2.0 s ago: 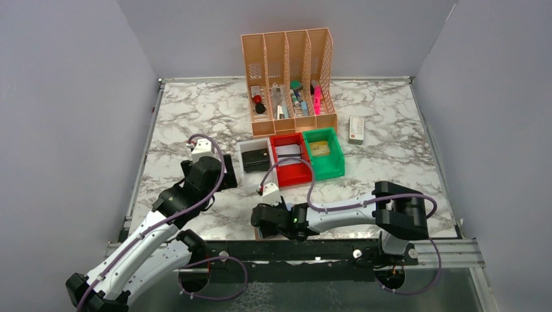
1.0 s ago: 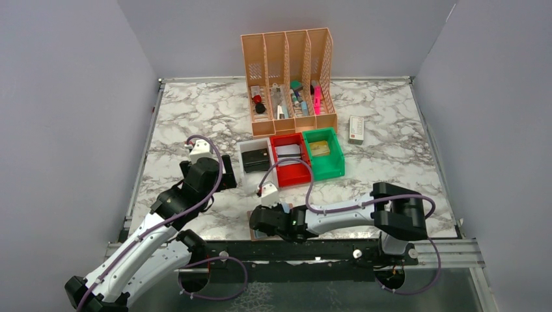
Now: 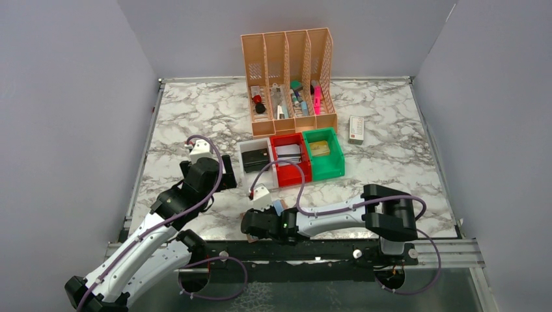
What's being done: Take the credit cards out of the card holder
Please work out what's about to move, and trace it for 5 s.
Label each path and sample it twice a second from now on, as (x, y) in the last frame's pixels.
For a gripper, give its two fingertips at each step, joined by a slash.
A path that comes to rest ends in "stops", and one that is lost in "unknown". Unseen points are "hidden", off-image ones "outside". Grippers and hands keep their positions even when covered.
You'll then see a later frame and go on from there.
brown card holder with blue sleeves: (266, 221) (266, 221) (268, 222) (269, 221) (271, 221) (273, 221) stops
robot's left gripper: (205, 175)/(231, 171) (205, 175)/(232, 171) (208, 175)/(235, 172) (239, 190)/(259, 188) (254, 207)/(269, 205) (264, 215)/(277, 214) (274, 211)/(284, 210) (285, 210)/(298, 209) (272, 202)/(287, 201) (268, 208)/(284, 207) (271, 212)/(286, 210)
robot's right gripper: (258, 227)/(265, 223) (260, 224)/(261, 224) (267, 225)/(267, 225) (271, 222)/(271, 222) (272, 221)/(272, 221) (272, 221)/(272, 221) (281, 219)/(284, 218) (303, 211)/(308, 212) (296, 216)/(302, 215) (286, 220)/(292, 218) (287, 222)/(292, 220)

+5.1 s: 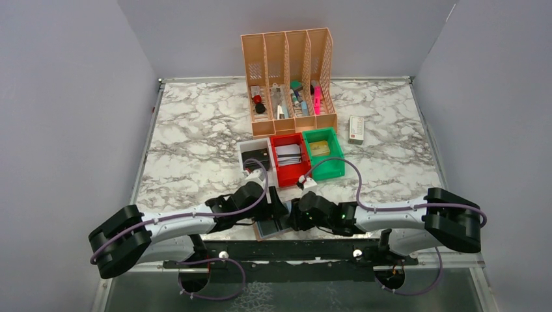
robot's left gripper: (273, 212)/(287, 211) (279, 215)/(286, 214) (280, 218)/(282, 218) (280, 218)/(284, 218) (281, 219)/(282, 219) (280, 219)/(282, 219) (278, 219)/(279, 219) (272, 222)/(274, 222) (273, 221)/(277, 221) (273, 221)/(275, 221) (271, 221)/(271, 221)

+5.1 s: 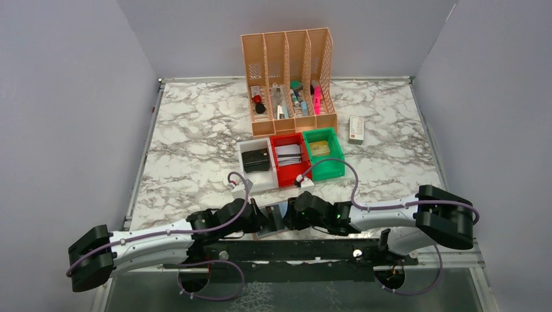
black credit card: (269, 219) (268, 218) (267, 217) (267, 217) (262, 210) (267, 206) (272, 205) (278, 203) (282, 202) (282, 202) (283, 187)
robot's left gripper: (270, 221)/(270, 221) (266, 220)/(266, 220) (265, 220)/(266, 220) (267, 221)/(270, 221) (263, 214)/(263, 214) (263, 209)/(263, 209) (277, 199)/(277, 199) (280, 204)/(280, 204) (281, 207)/(281, 207) (274, 206)/(282, 207) (236, 177)/(259, 175)
robot's right gripper: (283, 221)/(288, 220) (282, 221)/(289, 219) (272, 219)/(278, 217) (270, 220)/(275, 219) (278, 218)/(284, 216) (279, 211)/(289, 208) (290, 205)/(298, 204) (286, 203)/(291, 202) (284, 205)/(285, 204) (286, 205)/(286, 205) (288, 187)/(288, 187)

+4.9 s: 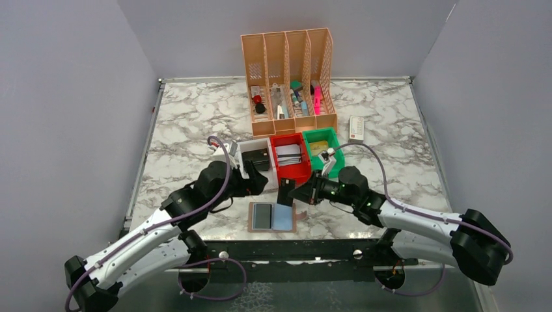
black credit card: (285, 192) (275, 167) (263, 164) (253, 162) hidden hidden (255, 159) stops
robot's left gripper: (245, 179)/(266, 179) (205, 168)/(230, 163) (203, 170)/(227, 164) (203, 169)/(228, 164) (199, 168)/(224, 162) (196, 168)/(222, 162) (198, 169)/(224, 163) (206, 169)/(231, 165) (243, 189)/(259, 189) (257, 209)/(266, 209) (260, 213)/(267, 213)
robot's right gripper: (289, 194)/(289, 194) (277, 169)/(277, 169) (256, 159)/(256, 159) (259, 153)/(259, 153) (257, 156)/(258, 154) (257, 160)/(261, 154) (266, 175)/(274, 171) (271, 217)/(277, 214) (266, 221)/(272, 219) stops

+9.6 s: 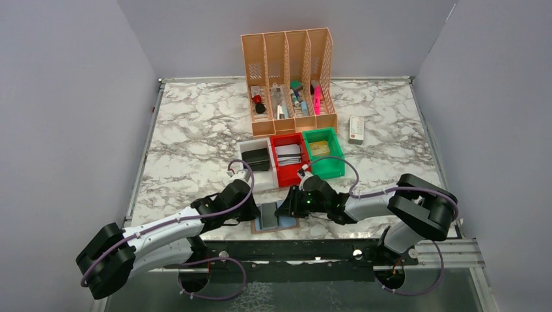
brown card holder with blue sleeves: (274, 215) (274, 216) (274, 217) (273, 217) (274, 217) (274, 217) (274, 217) (274, 217) (282, 214) (288, 211) (294, 207)
dark grey credit card: (269, 215) (268, 216) (268, 216) (270, 216) (272, 216) (273, 216) (273, 216) (273, 216) (278, 214) (285, 210) (290, 207)
robot's right gripper: (275, 213)/(279, 214) (275, 215)/(276, 215) (274, 215)/(275, 216) (277, 215)/(277, 215) (285, 209)/(285, 209) (282, 214)/(285, 215) (278, 215)/(282, 215) (276, 216)/(278, 217) (282, 213)/(282, 214) (285, 215)/(286, 216) (296, 205)/(297, 205)

